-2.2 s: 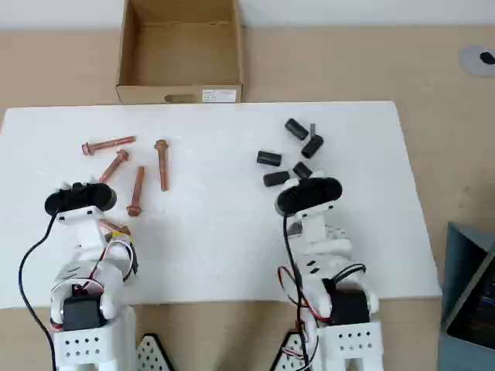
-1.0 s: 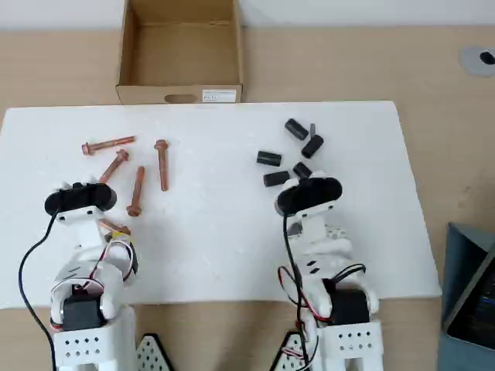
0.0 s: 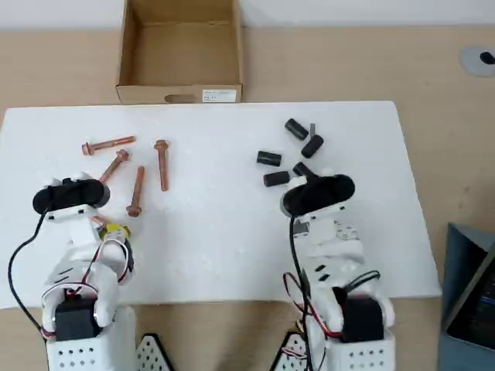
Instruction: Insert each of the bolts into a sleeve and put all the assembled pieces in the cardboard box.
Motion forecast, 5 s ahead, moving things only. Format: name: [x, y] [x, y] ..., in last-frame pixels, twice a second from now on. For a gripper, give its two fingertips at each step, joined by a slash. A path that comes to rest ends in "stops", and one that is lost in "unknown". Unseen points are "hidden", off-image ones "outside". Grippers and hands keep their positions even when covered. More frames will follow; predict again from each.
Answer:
left gripper: [101, 226]/[110, 224] [93, 205]/[103, 202] [95, 211]/[105, 209] [96, 214]/[106, 212] [96, 213]/[106, 210] [96, 212]/[106, 209] [96, 212]/[106, 209] [96, 213]/[106, 211] [96, 215]/[106, 213] [108, 202]/[120, 200] [128, 179]/[143, 177]
right gripper: [312, 216]/[322, 213] [325, 179]/[336, 175] [319, 149]/[331, 140] [306, 145]/[322, 131] [299, 143]/[317, 126] [295, 141]/[313, 124] [294, 139]/[308, 125] [291, 134]/[301, 124] [296, 121]/[306, 111] [318, 139]/[329, 130] [346, 182]/[360, 175]

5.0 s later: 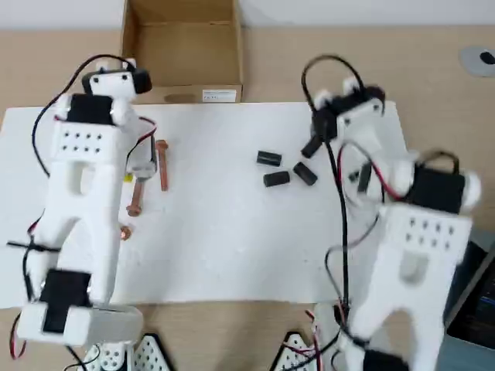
black sleeve: hidden hidden hidden hidden hidden hidden [389, 176] [392, 190] [355, 186] [271, 190] [238, 198]
copper bolt: [162, 164] [162, 164] [162, 164] [161, 164] [157, 155] [170, 128] [179, 130] [165, 176] [160, 190] [161, 184] [174, 182]
left gripper: [128, 179]/[143, 177] [145, 162]/[160, 161] [154, 156]/[167, 155] [155, 157]/[166, 156] [153, 147]/[162, 146] [165, 116]/[175, 116] [175, 114]/[187, 113] [159, 160]/[174, 160] [148, 183]/[164, 181] [145, 179]/[161, 173] [155, 175]/[172, 168]
right gripper: [346, 182]/[360, 175] [349, 201]/[362, 195] [350, 209]/[364, 203] [350, 209]/[364, 203] [354, 207]/[368, 202] [367, 191]/[383, 187] [380, 186]/[399, 185] [383, 198]/[401, 198] [347, 195]/[364, 192] [266, 201]/[282, 192] [234, 209]/[249, 197]

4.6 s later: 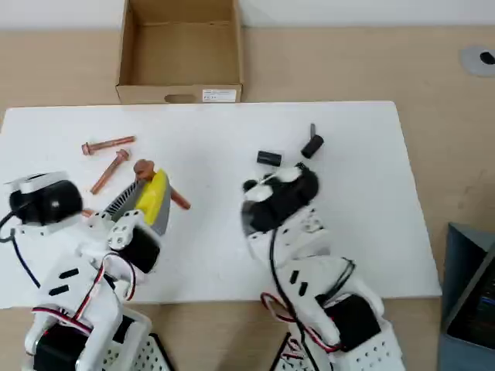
black sleeve: [254, 191] [234, 200] [221, 203] [212, 209] [210, 210] [210, 211] [210, 212] [210, 212] [277, 167] hidden hidden
copper bolt: [161, 183] [177, 182] [188, 182] [188, 182] [188, 190] [202, 210] [212, 216] [212, 216] [277, 166] hidden hidden
left gripper: [145, 178]/[161, 172] [157, 175]/[174, 168] [167, 174]/[185, 166] [172, 170]/[189, 165] [169, 182]/[186, 175] [184, 202]/[203, 196] [186, 192]/[223, 196] [164, 179]/[189, 182] [109, 185]/[117, 185] [111, 203]/[118, 201] [111, 209]/[119, 208]
right gripper: [250, 202]/[265, 192] [230, 210]/[245, 199] [218, 214]/[232, 202] [209, 220]/[223, 206] [207, 221]/[221, 207] [207, 222]/[221, 207] [207, 222]/[221, 207] [207, 222]/[221, 207] [271, 176]/[288, 166] [247, 104]/[263, 96] [222, 62]/[236, 54]

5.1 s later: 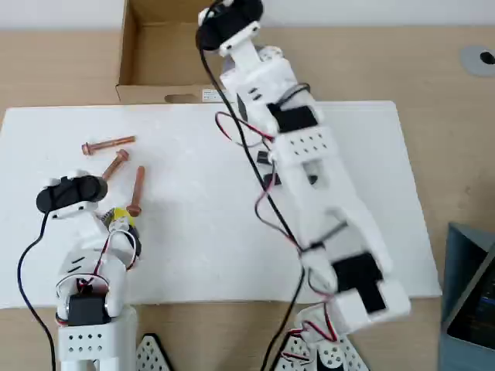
right gripper: [217, 57]/[231, 49] [207, 51]/[219, 43] [199, 54]/[211, 45] [192, 55]/[208, 45] [199, 54]/[221, 39] [222, 73]/[240, 56] [247, 100]/[263, 83] [271, 150]/[280, 131] [273, 168]/[279, 148] [271, 170]/[277, 150] [270, 170]/[275, 152]

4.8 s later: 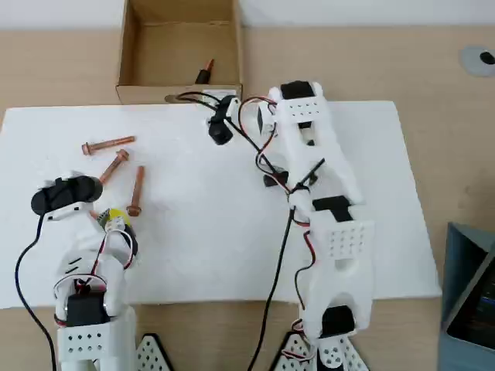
black sleeve: [269, 158] hidden hidden hidden hidden hidden [372, 189] [370, 208] [370, 213] stops
black sleeve: [276, 179] [278, 186] [278, 186] [275, 175] [273, 162] [271, 157] stops
left gripper: [107, 210]/[114, 209] [107, 210]/[114, 209] [107, 210]/[114, 209] [107, 210]/[114, 209] [106, 210]/[113, 208] [100, 204]/[108, 201] [91, 178]/[102, 170] [80, 163]/[88, 152] [89, 154]/[94, 143] [92, 146]/[97, 135] [95, 146]/[100, 134]
right gripper: [271, 172]/[276, 151] [268, 168]/[272, 153] [265, 156]/[270, 143] [281, 157]/[289, 145] [314, 169]/[326, 160] [356, 182]/[372, 180] [370, 196]/[387, 196] [367, 215]/[384, 217] [367, 219]/[384, 221] stops

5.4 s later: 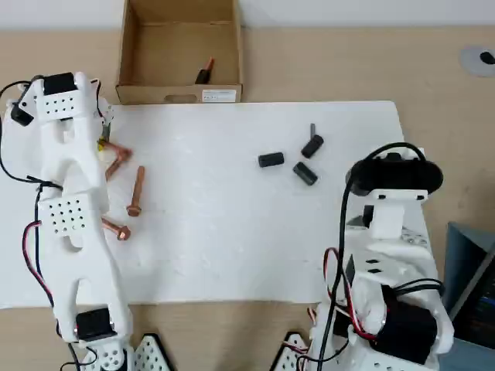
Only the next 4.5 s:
black sleeve: [370, 215] [370, 215] [371, 214] [383, 200] [374, 191] [331, 190] [290, 196] [252, 211] [222, 222] [220, 220]
copper bolt: [107, 145] [107, 146] [103, 88] [116, 48] [123, 51] [122, 119] [127, 166] [141, 180] [155, 192] [167, 192]
copper bolt: [111, 172] [114, 186] [114, 186] [114, 186] [114, 186] hidden hidden hidden [114, 186] [114, 186]
left gripper: [99, 148]/[104, 138] [99, 149]/[104, 140] [91, 86]/[101, 78] [108, 45]/[123, 40] [116, 48]/[134, 45] [112, 116]/[130, 112] [115, 163]/[134, 158] [129, 177]/[148, 172] [141, 188]/[160, 183] [151, 188]/[170, 181]
right gripper: [367, 221]/[384, 223] [367, 221]/[384, 223] [368, 220]/[385, 222] [376, 207]/[394, 208] [365, 200]/[383, 198] [325, 201]/[342, 195] [286, 207]/[303, 198] [248, 222]/[264, 210] [218, 233]/[233, 220] [216, 231]/[232, 216]

